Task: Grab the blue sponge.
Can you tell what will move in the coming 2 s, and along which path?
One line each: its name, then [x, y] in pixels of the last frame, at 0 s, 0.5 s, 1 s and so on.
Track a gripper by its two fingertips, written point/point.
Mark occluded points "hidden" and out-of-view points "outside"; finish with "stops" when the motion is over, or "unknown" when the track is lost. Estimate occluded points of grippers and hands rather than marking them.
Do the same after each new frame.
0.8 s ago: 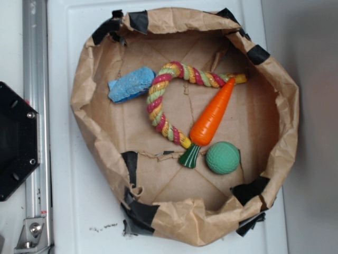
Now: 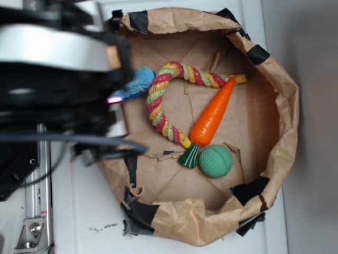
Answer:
blue sponge: [132, 85] hidden hidden hidden [111, 98]
multicolored twisted rope: [182, 95] [182, 100] [174, 112] [179, 108] [182, 106]
orange toy carrot: [208, 123] [209, 125] [213, 129] [216, 128] [218, 127]
black robot gripper: [103, 124]/[103, 61] [129, 124]/[131, 67] [114, 130]/[115, 79] [129, 116]/[131, 74] [138, 108]/[140, 71]

